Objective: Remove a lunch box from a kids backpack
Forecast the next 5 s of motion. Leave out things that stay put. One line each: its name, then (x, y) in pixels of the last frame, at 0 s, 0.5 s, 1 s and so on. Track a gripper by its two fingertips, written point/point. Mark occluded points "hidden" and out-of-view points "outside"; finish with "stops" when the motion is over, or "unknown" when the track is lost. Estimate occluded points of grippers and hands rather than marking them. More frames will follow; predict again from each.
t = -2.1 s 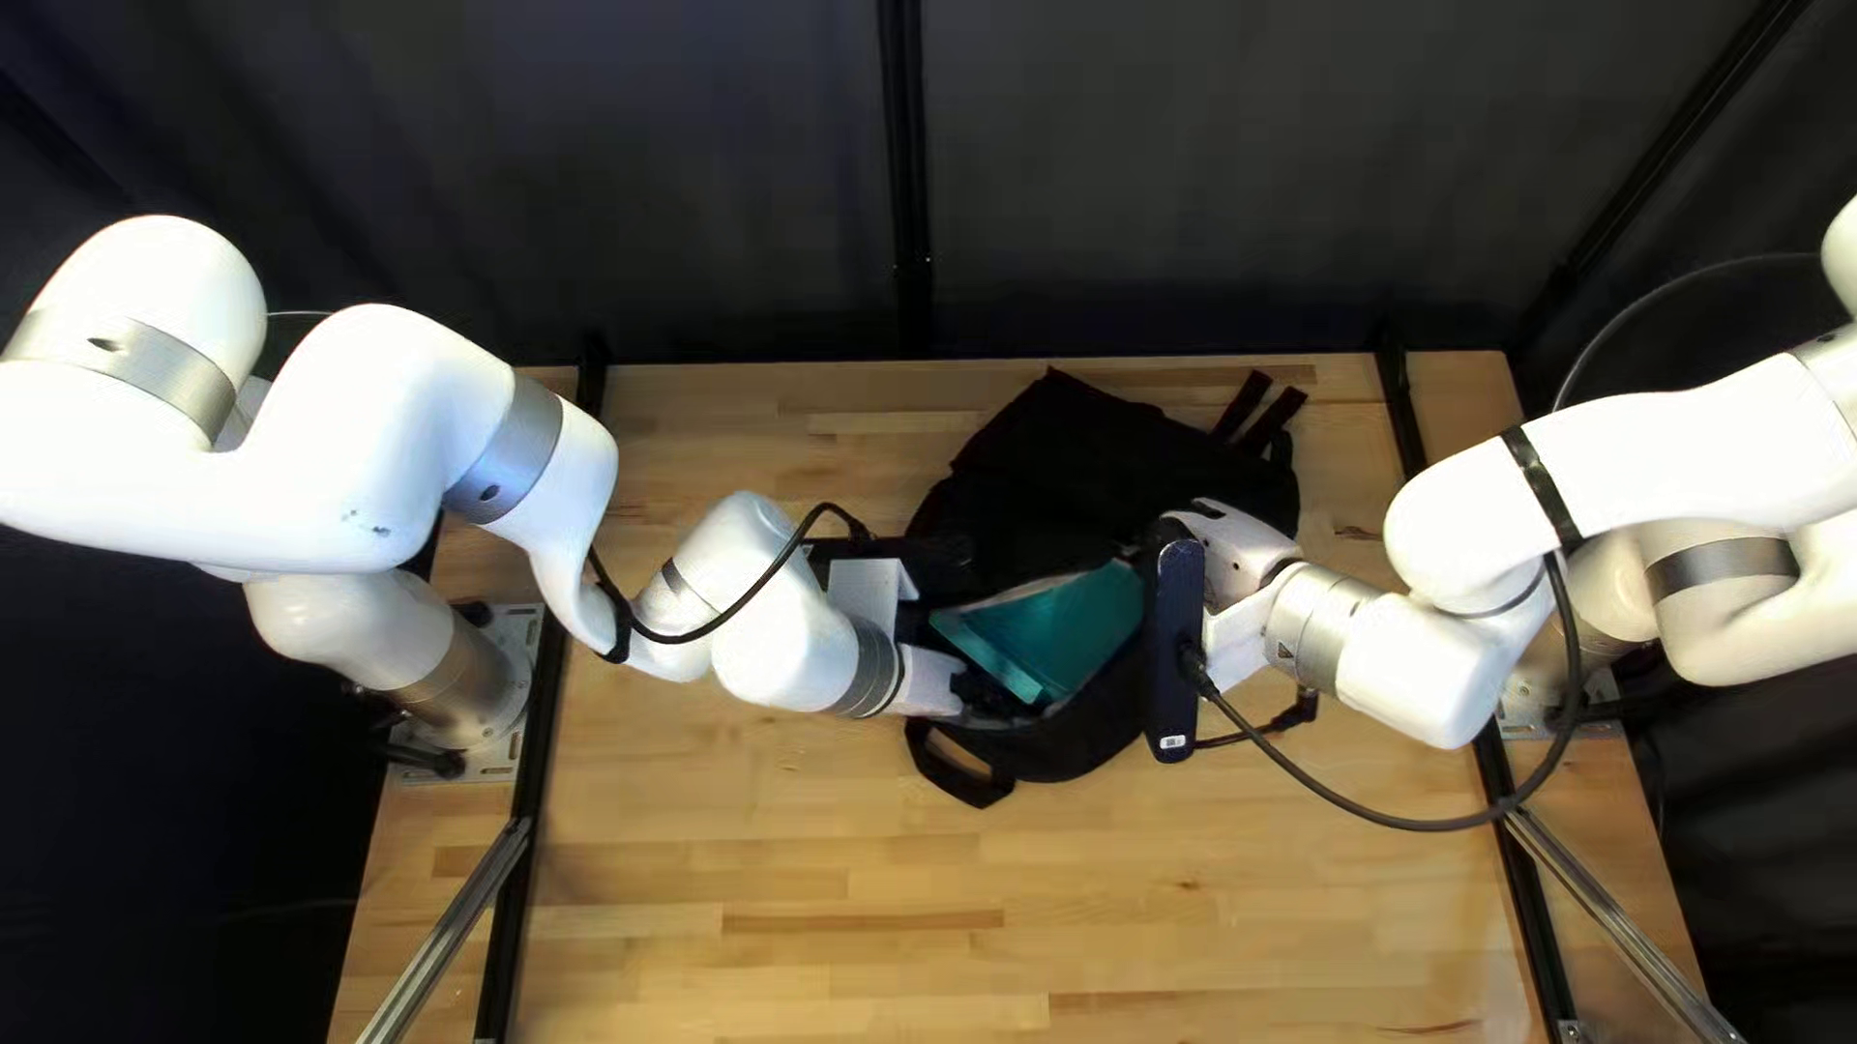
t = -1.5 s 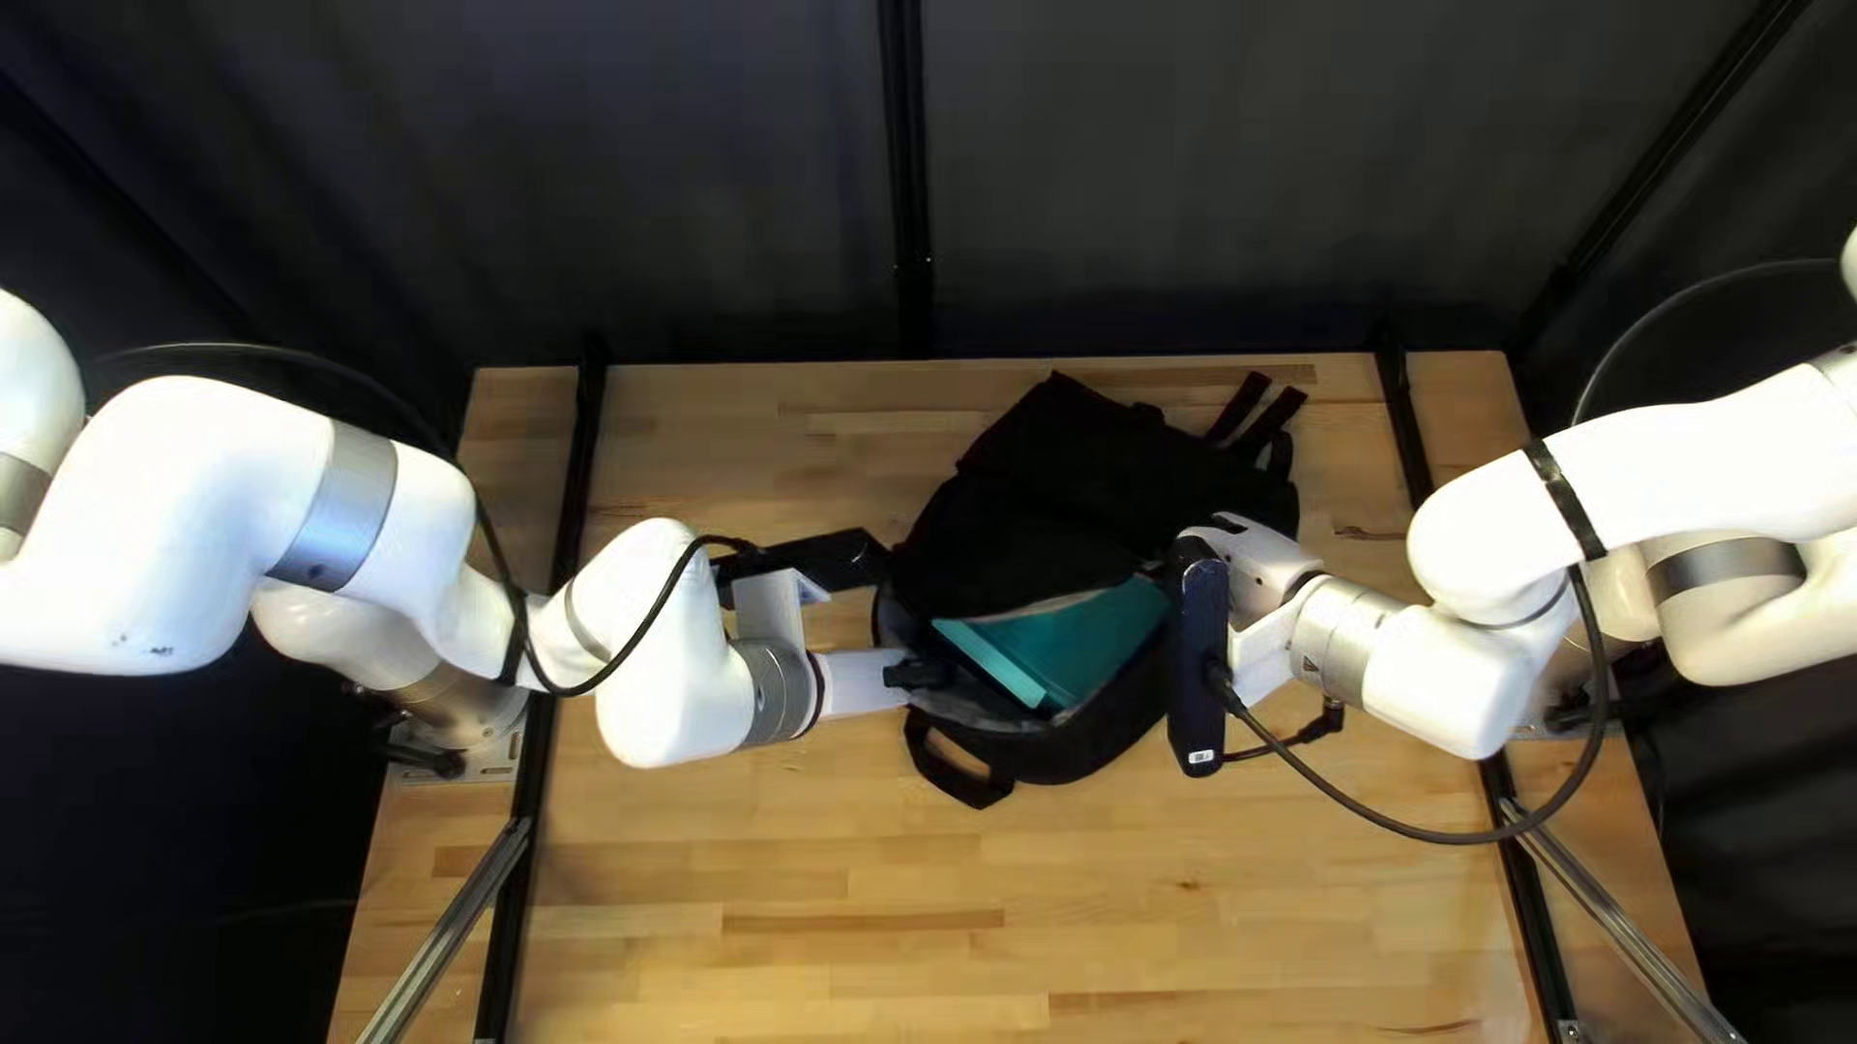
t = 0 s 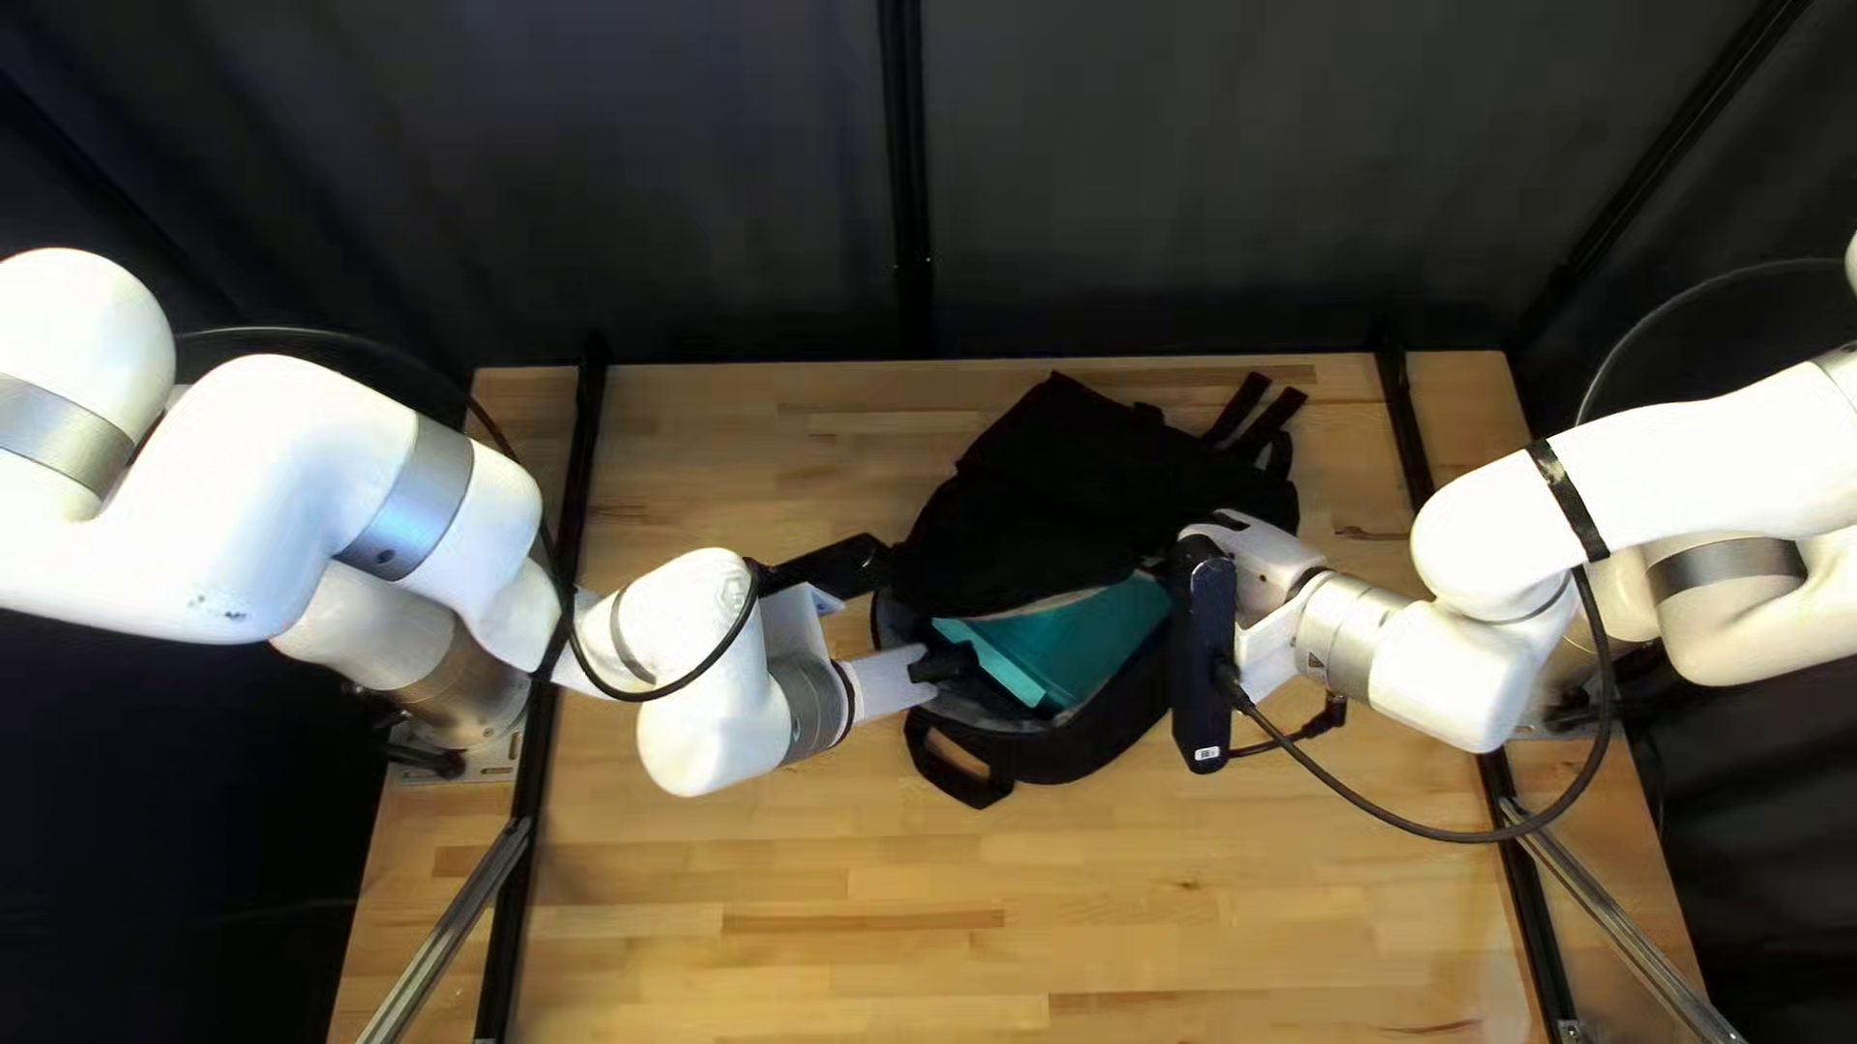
robot's right gripper: (1125, 542)/(1125, 542) (1129, 614)/(1115, 526) (1080, 636)/(1056, 550) (1063, 545)/(1044, 452) (1062, 477)/(1050, 381) (1115, 462)/(1107, 366) (1120, 473)/(1110, 380) (1120, 473)/(1110, 380) (1120, 473)/(1110, 380) (1077, 487)/(1065, 393) (1046, 433)/(1039, 339)

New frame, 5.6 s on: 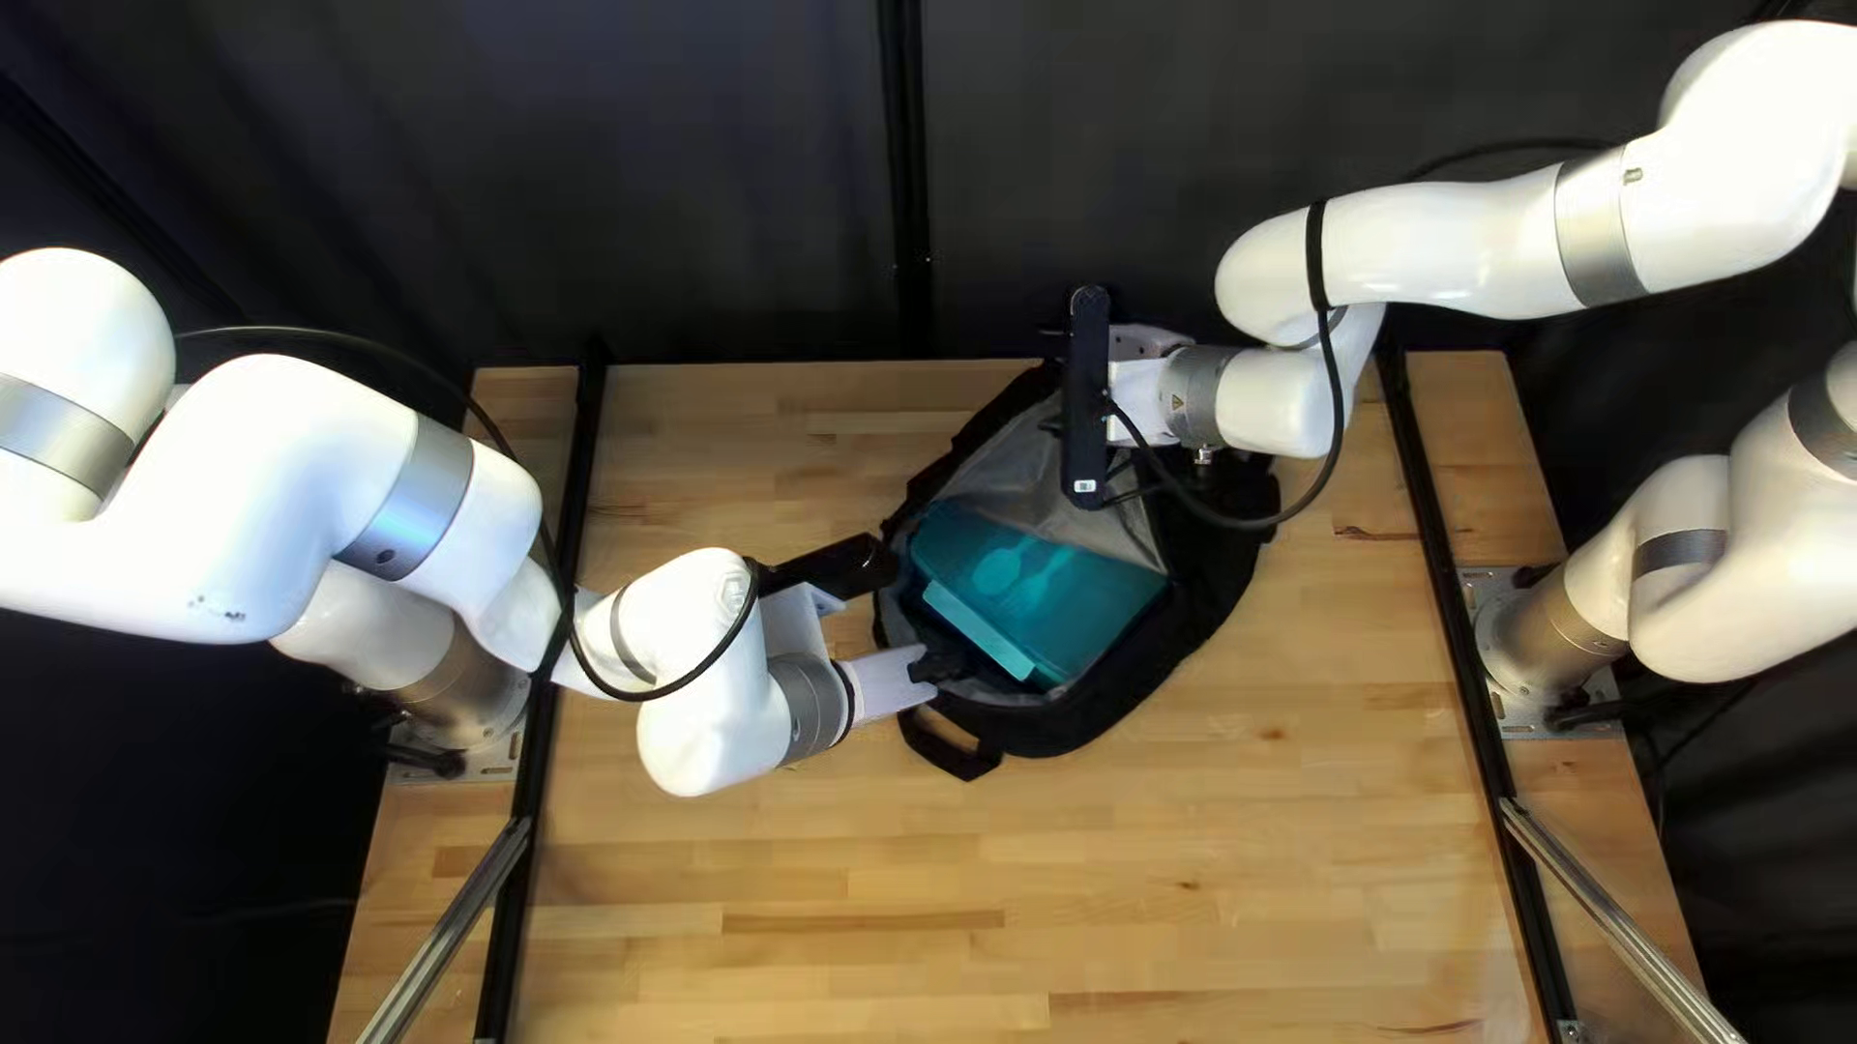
robot's left gripper: (879, 677)/(957, 654) (879, 677)/(957, 654) (881, 673)/(959, 649) (904, 664)/(982, 632) (904, 664)/(982, 632) (910, 655)/(994, 630) (927, 619)/(1014, 612) (907, 596)/(989, 630) (860, 579)/(936, 637) (897, 571)/(967, 645) (924, 591)/(973, 676)

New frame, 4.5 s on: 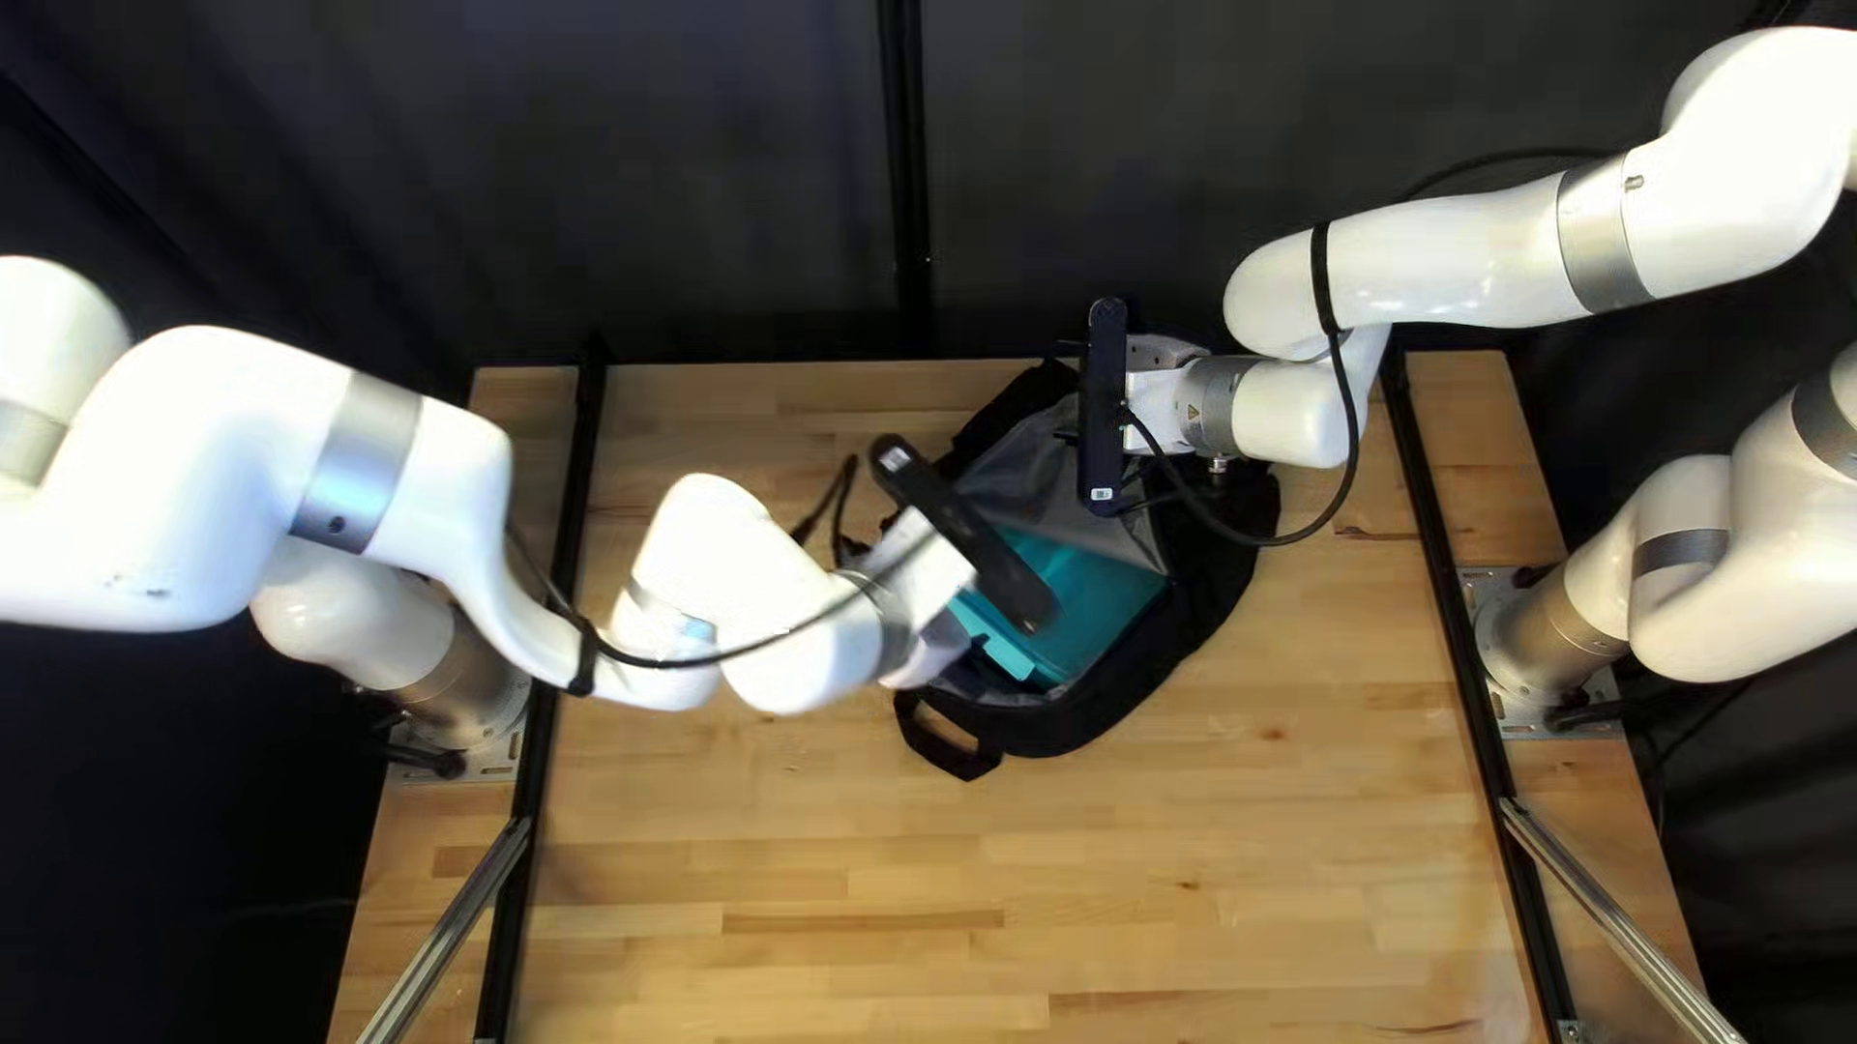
robot's left gripper: (895, 571)/(965, 644) (925, 590)/(975, 675) (868, 567)/(915, 650) (877, 571)/(918, 658) (946, 572)/(932, 664) (948, 559)/(920, 639) (968, 590)/(948, 663) (961, 568)/(947, 639) (987, 544)/(976, 617) (994, 549)/(983, 622) (996, 600)/(996, 604)

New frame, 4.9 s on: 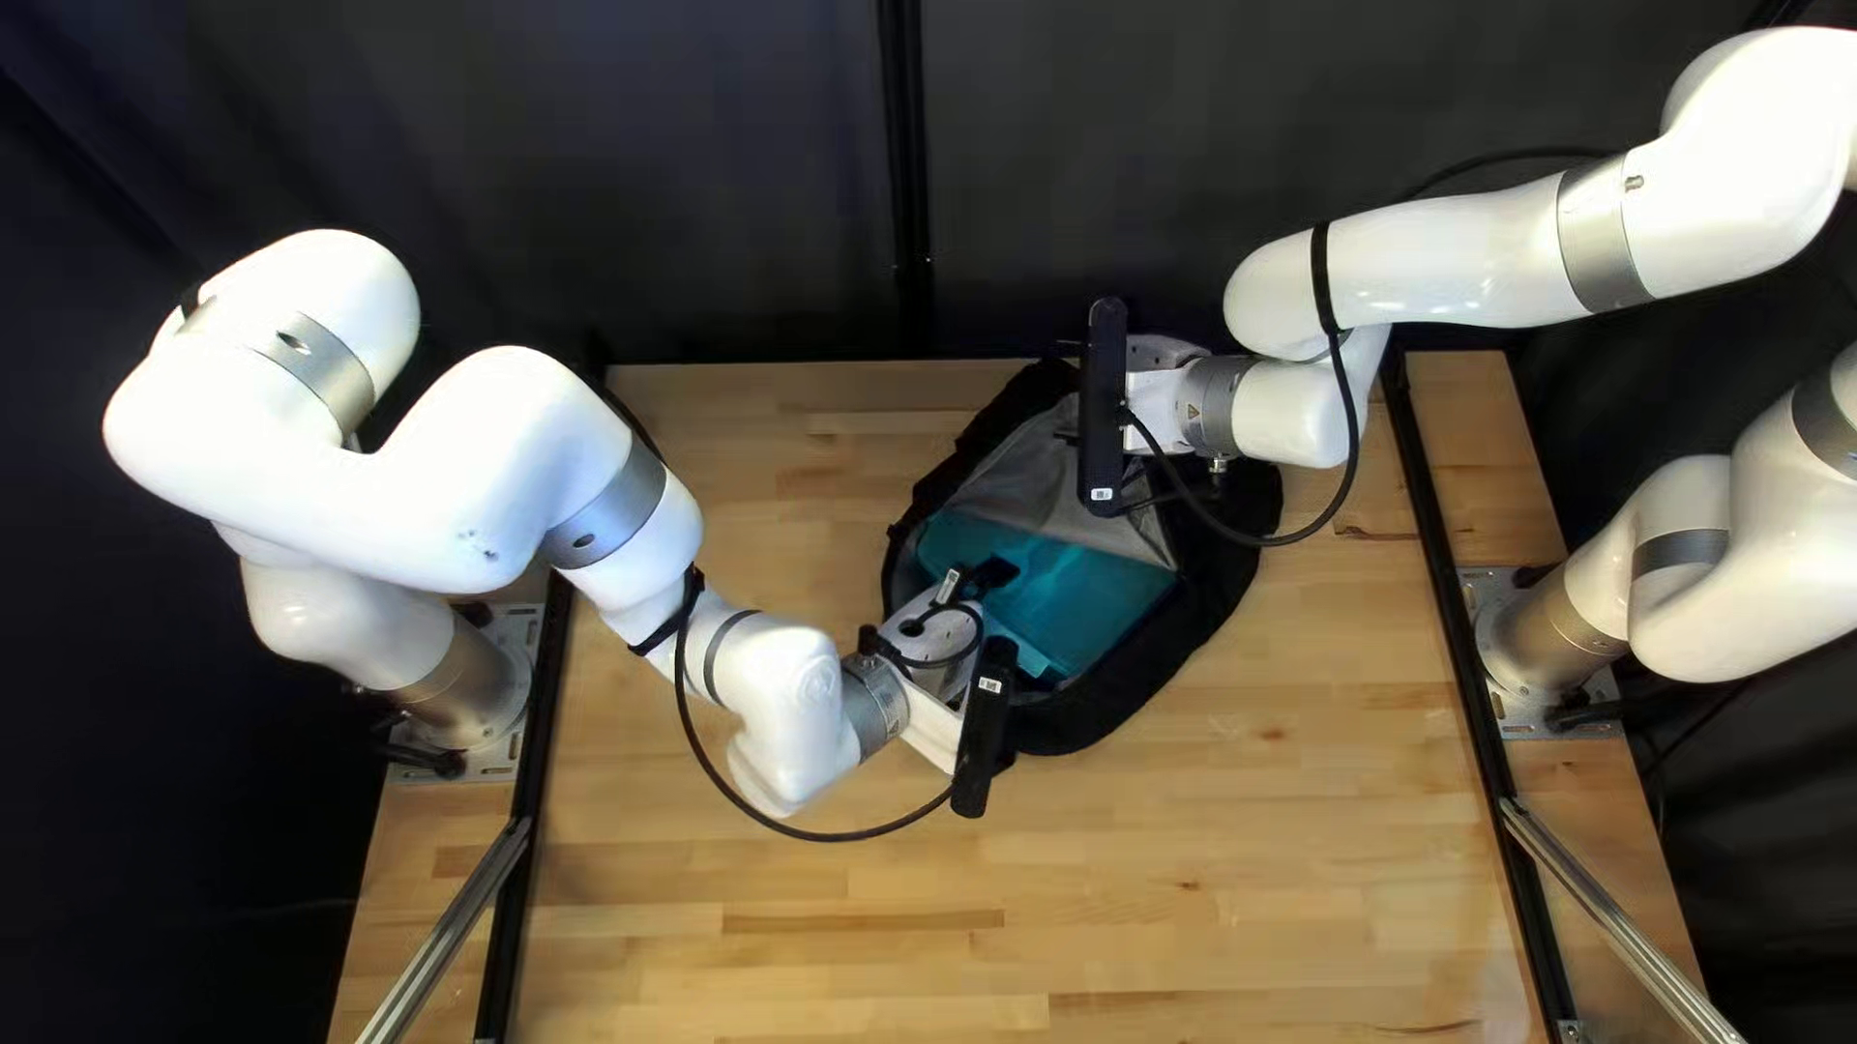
teal lunch box: (1053, 574) (1053, 571) (1047, 565) (1041, 560) (1036, 554) (1036, 554) (1036, 549) (1036, 545) (1030, 534) stops
black backpack: (1082, 548) (1082, 547) (1080, 543) (1075, 540) (1071, 537) (1071, 534) (1068, 526) (1065, 519) (1059, 516) stops
robot's left gripper: (996, 590)/(994, 601) (997, 607)/(997, 607) (988, 600)/(987, 601) (984, 581)/(984, 584) (980, 580)/(980, 581) (979, 590)/(979, 590) (983, 586)/(983, 586) (981, 583)/(981, 583) (976, 564)/(976, 564) (969, 555)/(969, 555) (961, 550)/(961, 550)
robot's right gripper: (1062, 436)/(1062, 346) (1062, 436)/(1062, 346) (1062, 436)/(1062, 346) (1068, 436)/(1068, 347) (1069, 440)/(1067, 351) (1070, 440)/(1068, 351) (1061, 409)/(1057, 318) (1032, 415)/(1025, 320) (1055, 434)/(1048, 340) (1062, 441)/(1054, 346) (1094, 463)/(1086, 366)

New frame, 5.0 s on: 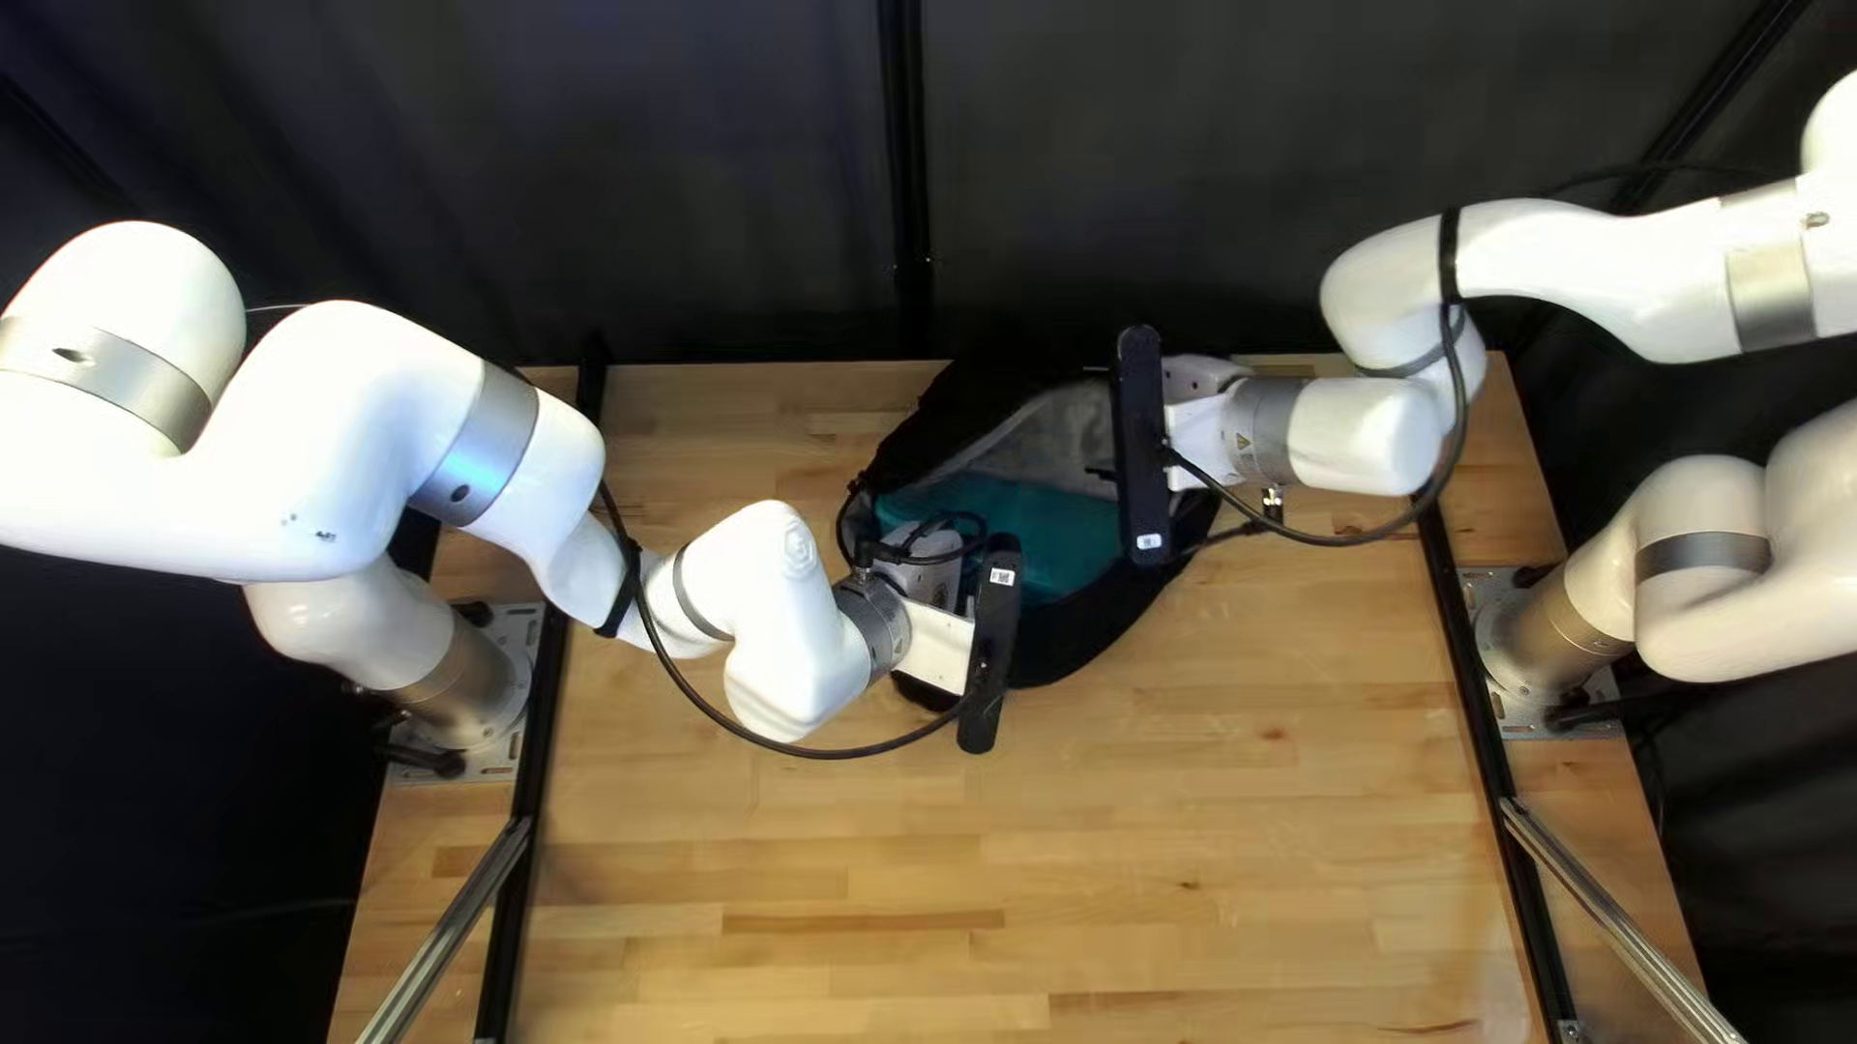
teal lunch box: (1021, 528) (1023, 534) (1025, 544) (1026, 559) (1025, 574) (1005, 603) (968, 649) (900, 667) (811, 651) (745, 537) (735, 497)
robot's left gripper: (961, 550)/(961, 550) (970, 548)/(970, 548) (976, 549)/(976, 549) (992, 554)/(992, 554) (993, 567)/(993, 567) (973, 606)/(973, 606) (927, 647)/(927, 647) (884, 684)/(884, 684) (776, 669)/(776, 669) (709, 564)/(709, 564) (718, 529)/(718, 529)
robot's right gripper: (1095, 464)/(1087, 367) (1124, 505)/(1114, 407) (1166, 546)/(1154, 446) (1177, 586)/(1163, 488) (1178, 583)/(1165, 485) (1185, 576)/(1174, 478) (1187, 574)/(1177, 476) (1185, 574)/(1176, 476) (1179, 574)/(1170, 477) stops

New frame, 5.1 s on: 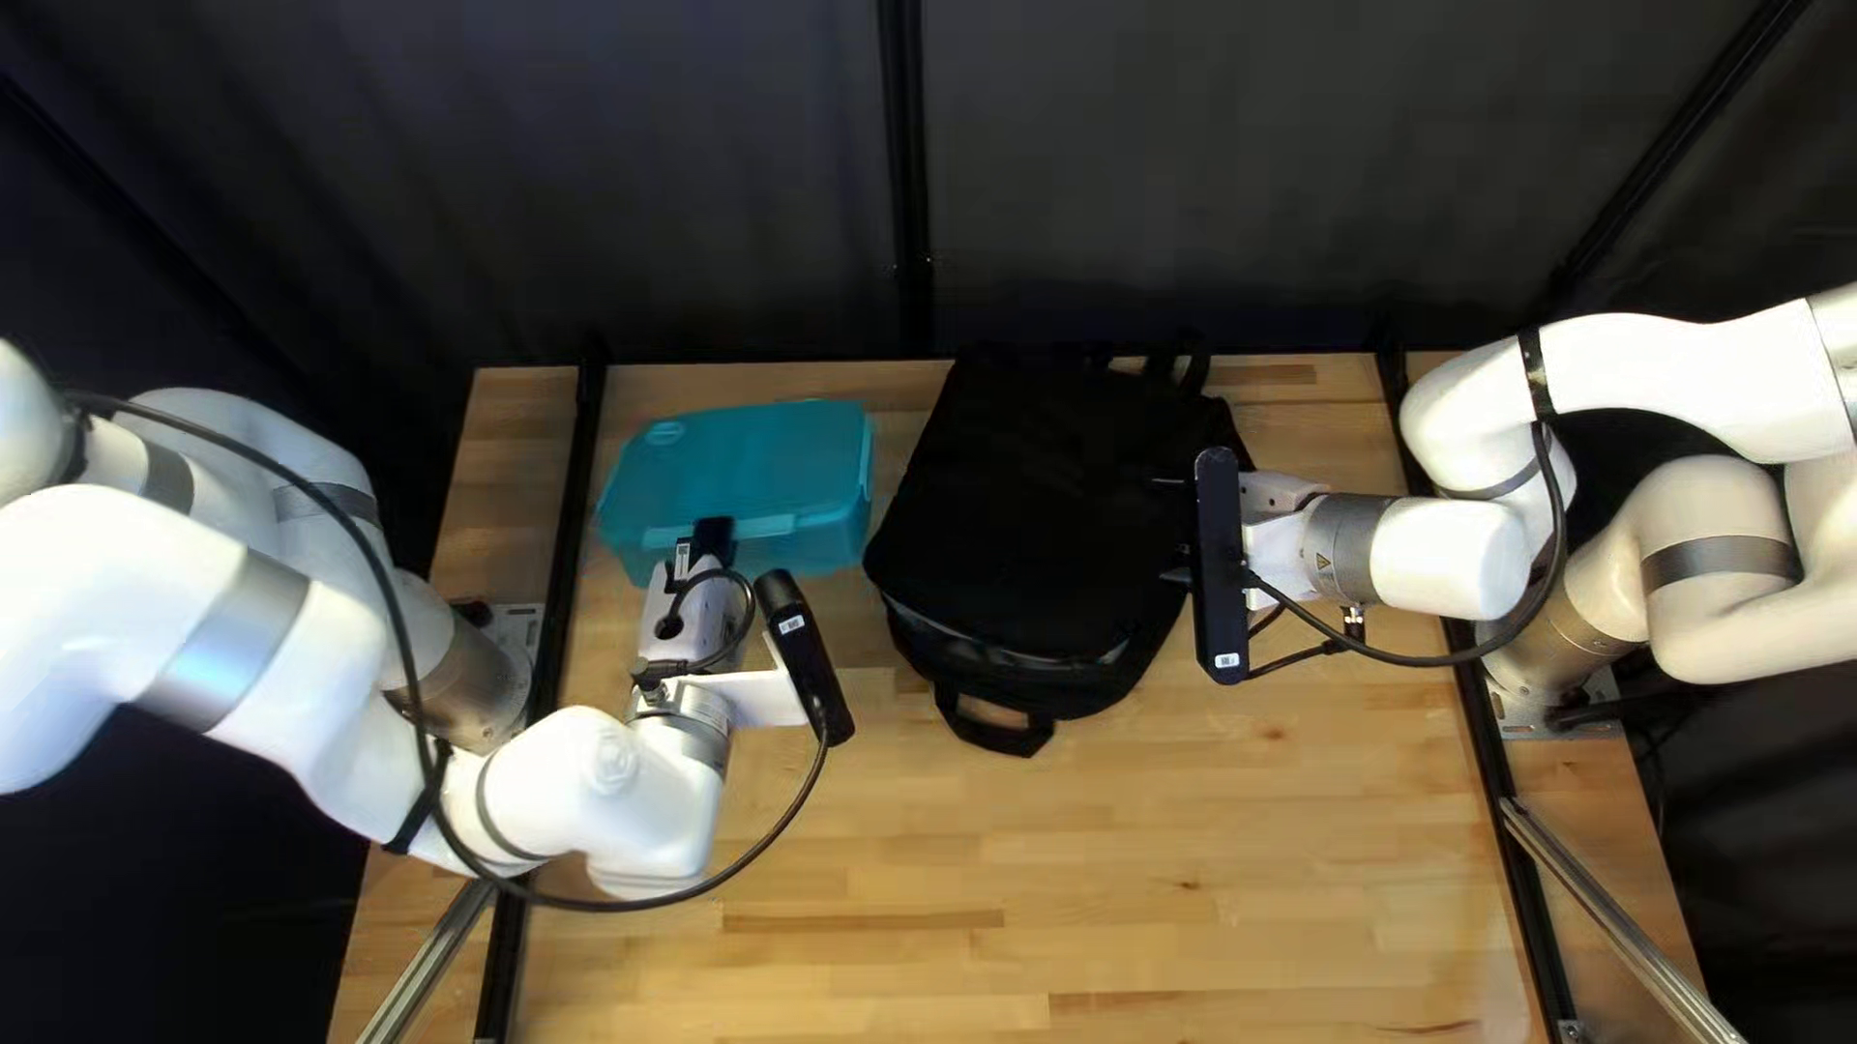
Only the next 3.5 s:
teal lunch box: (734, 493) (740, 509) (737, 535) (740, 561) (744, 586) (749, 612) (754, 638) (754, 638)
robot's left gripper: (716, 532)/(716, 532) (725, 550)/(725, 550) (723, 578)/(723, 578) (721, 599)/(721, 601) (727, 610)/(742, 677) (751, 623)/(755, 705) (784, 656)/(752, 748) (803, 616)/(773, 722)

